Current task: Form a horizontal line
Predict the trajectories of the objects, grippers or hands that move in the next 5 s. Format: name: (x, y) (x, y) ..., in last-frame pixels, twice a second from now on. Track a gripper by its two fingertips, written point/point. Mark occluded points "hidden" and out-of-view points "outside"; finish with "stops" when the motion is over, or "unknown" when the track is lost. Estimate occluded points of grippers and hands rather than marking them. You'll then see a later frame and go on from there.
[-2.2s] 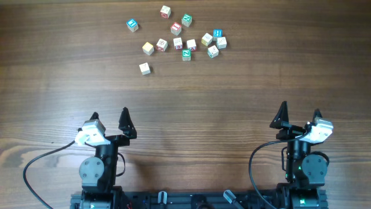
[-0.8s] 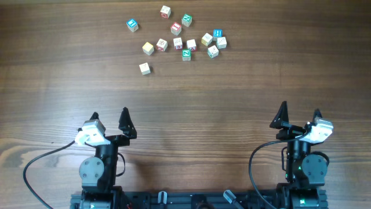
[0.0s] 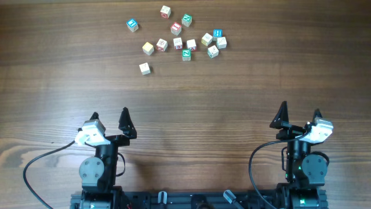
robot's left gripper: (97, 113)/(125, 108) (97, 113)/(125, 108) (90, 110)/(118, 104) (85, 109)/(113, 103) (84, 110)/(113, 103) outside/(50, 3) outside (128, 58)/(134, 56) (133, 76)/(157, 67) (136, 70)/(157, 61) (141, 64)/(152, 60)

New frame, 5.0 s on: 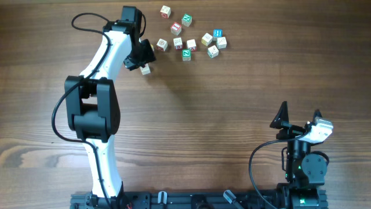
white wooden block: (145, 69) (146, 69) (146, 69) (145, 69) (145, 69) (145, 69) (145, 69) (145, 69) (145, 69) (139, 72) (132, 77)
robot's left gripper: (141, 65)/(152, 60) (141, 68)/(151, 64) (142, 70)/(151, 67) (142, 70)/(150, 68) (141, 69)/(150, 67) (142, 69)/(149, 67) (141, 69)/(150, 67) (142, 68)/(150, 66) (142, 68)/(149, 67) (140, 69)/(143, 69) (130, 77)/(134, 77)

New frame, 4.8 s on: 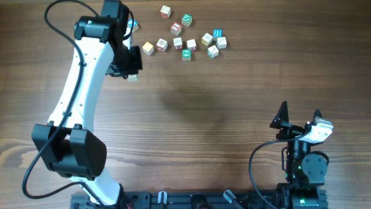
white wooden block: (132, 75) (132, 81) (145, 90) (150, 96) (149, 98) (149, 101) (150, 101) stops
robot's left gripper: (130, 72)/(135, 71) (130, 78)/(134, 77) (145, 82)/(150, 82) (149, 94)/(153, 94) (147, 94)/(151, 94) (147, 98)/(151, 98) (145, 98)/(152, 98) (141, 98)/(156, 98) (136, 98)/(161, 97) stops

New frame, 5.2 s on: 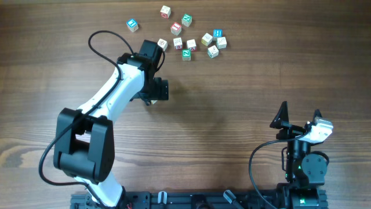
robot's left gripper: (135, 97)/(162, 97) (140, 93)/(162, 94) (147, 95)/(159, 97) (149, 97)/(160, 98) (148, 98)/(161, 99) (149, 98)/(159, 98) (148, 100)/(159, 99) (148, 100)/(155, 99) (144, 99)/(157, 97) (136, 98)/(162, 94) (128, 75)/(155, 68)

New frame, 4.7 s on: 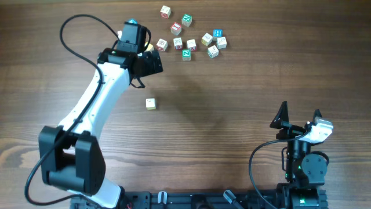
robot's left gripper: (129, 71)/(156, 64) (127, 76)/(155, 70) (127, 80)/(154, 74) (126, 92)/(153, 86) (127, 89)/(154, 84) (130, 78)/(155, 72) (130, 80)/(155, 75) (146, 103)/(165, 101) (147, 105)/(161, 105) (146, 104)/(157, 104) (134, 40)/(156, 36)

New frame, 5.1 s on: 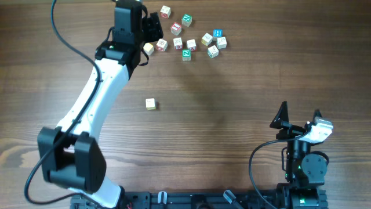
yellow wooden block: (148, 48) hidden hidden hidden hidden hidden hidden hidden hidden (132, 107) (133, 106)
robot's left gripper: (135, 24)/(157, 19) (135, 47)/(155, 45) (143, 48)/(152, 47) (137, 52)/(153, 47) (131, 59)/(144, 54) (134, 58)/(140, 56) (135, 88)/(143, 85) (130, 105)/(137, 103) (126, 106)/(139, 103) (115, 95)/(128, 90) (123, 111)/(124, 110)

